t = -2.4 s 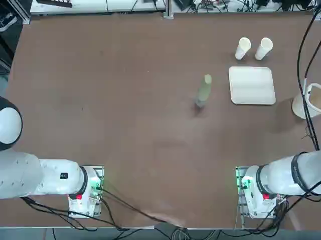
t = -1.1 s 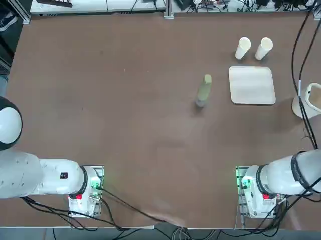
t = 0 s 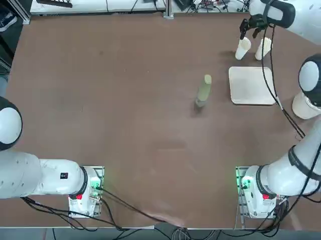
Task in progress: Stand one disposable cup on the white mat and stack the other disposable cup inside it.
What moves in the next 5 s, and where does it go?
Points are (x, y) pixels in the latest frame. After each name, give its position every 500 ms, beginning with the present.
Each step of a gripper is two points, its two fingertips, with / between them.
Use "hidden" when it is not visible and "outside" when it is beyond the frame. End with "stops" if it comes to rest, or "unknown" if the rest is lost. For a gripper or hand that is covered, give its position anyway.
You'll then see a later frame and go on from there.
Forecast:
white disposable cup: (243, 48) (243, 48) (244, 48) (245, 49) (251, 43) (254, 55) (258, 67) (258, 74) (254, 76) (252, 76) (251, 74)
right gripper: (242, 39)/(254, 37) (238, 43)/(249, 41) (238, 46)/(246, 44) (239, 46)/(243, 44) (246, 38)/(250, 37) (249, 51)/(253, 49) (252, 63)/(256, 61) (252, 70)/(257, 69) (250, 73)/(257, 72) (253, 62)/(264, 61) (258, 46)/(273, 44)

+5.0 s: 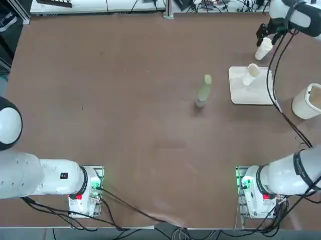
white disposable cup: (264, 49) (264, 49) (264, 49) (264, 49) (264, 49) (268, 41) (273, 35) (260, 48) (258, 58) stops
right gripper: (258, 46)/(273, 44) (261, 41)/(275, 39) (258, 44)/(270, 43) (258, 47)/(266, 45) (258, 49)/(262, 47) (263, 39)/(267, 37) (267, 32)/(271, 30) (254, 45)/(258, 43) (250, 57)/(254, 55) stops

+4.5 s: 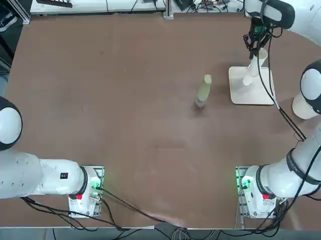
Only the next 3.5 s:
white disposable cup: (258, 60) (259, 60) (259, 60) (252, 71) stops
right gripper: (251, 58)/(255, 56) (252, 58)/(256, 56) (252, 59)/(256, 57) (249, 59)/(257, 58) (247, 55)/(263, 54) (260, 41)/(277, 41) (273, 28)/(292, 28) (286, 15)/(306, 15)

